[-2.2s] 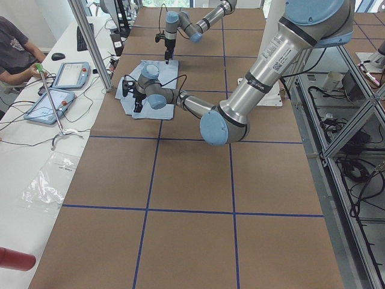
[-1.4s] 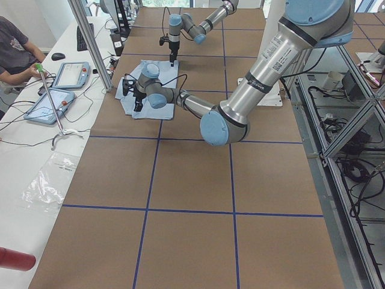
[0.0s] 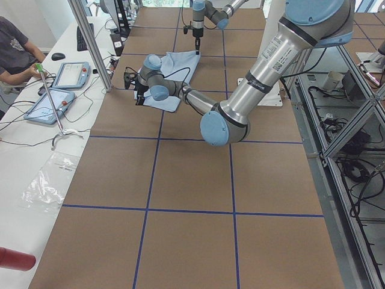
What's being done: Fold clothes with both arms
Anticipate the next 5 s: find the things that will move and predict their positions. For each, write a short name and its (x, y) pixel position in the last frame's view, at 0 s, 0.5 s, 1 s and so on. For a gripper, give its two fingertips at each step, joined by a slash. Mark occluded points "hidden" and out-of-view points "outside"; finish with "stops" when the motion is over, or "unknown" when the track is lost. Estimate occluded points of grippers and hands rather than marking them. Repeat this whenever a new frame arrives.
light blue shirt: (168, 81) (180, 79) (193, 76) (203, 74) (202, 74) (202, 74) stops
robot's left gripper: (137, 104)/(136, 91) (140, 106)/(139, 93) (147, 106)/(146, 92) (167, 99)/(165, 86) (190, 99)/(186, 88) (191, 102)/(188, 93) (189, 103)/(186, 94) (188, 103)/(186, 95) (188, 102)/(186, 95) (188, 100)/(186, 95) (185, 97)/(185, 97)
robot's right gripper: (202, 55)/(202, 55) (229, 59)/(229, 58) (242, 62)/(241, 62) (234, 61)/(232, 58) (222, 58)/(221, 54) (219, 56)/(218, 53) (219, 56)/(218, 53) (218, 56)/(218, 53) (218, 55)/(217, 52) (216, 54)/(216, 51) (215, 53)/(215, 50)

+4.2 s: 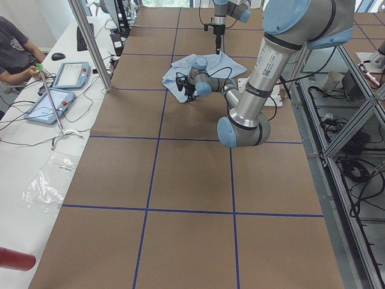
light blue shirt: (202, 74) (200, 75) (199, 75) (194, 78) (184, 82) (175, 87) stops
robot's left gripper: (188, 102)/(186, 96) (187, 99)/(186, 95) (181, 97)/(180, 97) (160, 95)/(160, 95) (142, 95)/(142, 95) (138, 96)/(137, 96) (138, 99)/(137, 87) (152, 101)/(151, 87) (165, 101)/(163, 87) (166, 104)/(164, 90) (166, 106)/(164, 92)
robot's right gripper: (217, 55)/(217, 52) (216, 53)/(216, 51) (214, 52)/(214, 49) (209, 50)/(210, 48) (206, 49)/(207, 46) (205, 50)/(206, 47) (202, 54)/(203, 51) (201, 61)/(200, 56) (205, 74)/(202, 66) (207, 82)/(203, 73) (207, 84)/(203, 75)

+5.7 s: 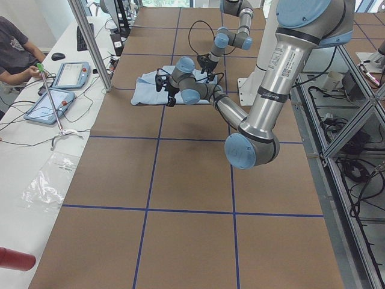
robot's left gripper: (168, 106)/(166, 92) (169, 106)/(168, 93) (171, 105)/(169, 91) (171, 104)/(170, 91) (171, 105)/(170, 92) (176, 100)/(175, 87) (195, 95)/(192, 83) (213, 99)/(210, 88) (216, 102)/(213, 92) (216, 104)/(214, 95) (216, 104)/(214, 97)
robot's right gripper: (206, 83)/(202, 74) (203, 79)/(199, 70) (205, 68)/(201, 59) (204, 63)/(200, 54) (191, 68)/(187, 59) (189, 65)/(185, 56) (193, 61)/(191, 54) (197, 58)/(195, 51) stops

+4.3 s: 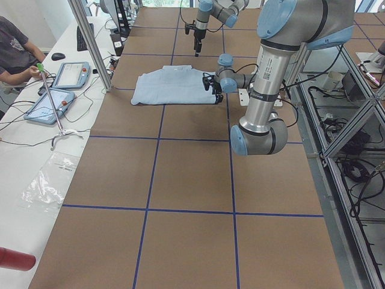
robot's left gripper: (216, 104)/(213, 95) (216, 104)/(214, 96) (217, 104)/(214, 97) (217, 102)/(215, 98) (216, 98)/(216, 98) (215, 96)/(215, 96) stops
robot's right gripper: (197, 58)/(195, 51) (197, 58)/(195, 51) (197, 57)/(195, 51) (197, 57)/(195, 51) (197, 57)/(196, 51) (206, 66)/(207, 60) (211, 75)/(216, 69) (212, 77)/(219, 71) (212, 79)/(219, 73) stops

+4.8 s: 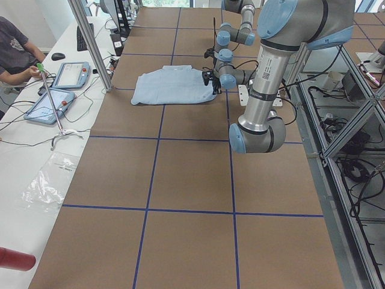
light blue shirt: (175, 87) (175, 86) (175, 86) (176, 86) (176, 85) (176, 85) (180, 85) (185, 85) (186, 84) (183, 85) (180, 85)
robot's left gripper: (214, 94)/(214, 94) (214, 94)/(214, 94) (214, 95)/(214, 94) (214, 95)/(214, 95) (214, 95)/(214, 95) (214, 90)/(214, 90) (217, 85)/(217, 85) (223, 81)/(223, 81) (226, 81)/(226, 81) (213, 81)/(213, 81) (194, 80)/(194, 80)
robot's right gripper: (213, 80)/(219, 74) (214, 80)/(219, 75) (214, 80)/(219, 75) (215, 79)/(217, 77) (215, 78)/(215, 77) (215, 76)/(215, 76) (217, 74)/(217, 74) (226, 71)/(226, 71) (227, 68)/(227, 68) (216, 66)/(216, 66) (200, 65)/(200, 64)

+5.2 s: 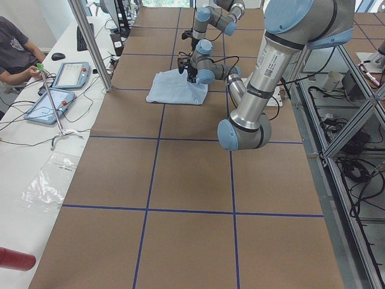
robot's left gripper: (189, 81)/(189, 80) (177, 81)/(177, 81) (170, 79)/(170, 79) (164, 81)/(164, 81) (162, 84)/(162, 84) (161, 86)/(161, 86) (161, 88)/(161, 88) (160, 89)/(160, 88) (158, 93)/(156, 81) (151, 102)/(149, 88) (142, 122)/(144, 107)
robot's right gripper: (194, 65)/(194, 65) (180, 65)/(180, 65) (172, 66)/(172, 66) (167, 69)/(167, 68) (166, 70)/(166, 70) (164, 71)/(164, 71) (162, 72)/(162, 71) (161, 72)/(162, 71) (158, 72)/(165, 67) (162, 74)/(167, 68) (161, 54)/(163, 46)

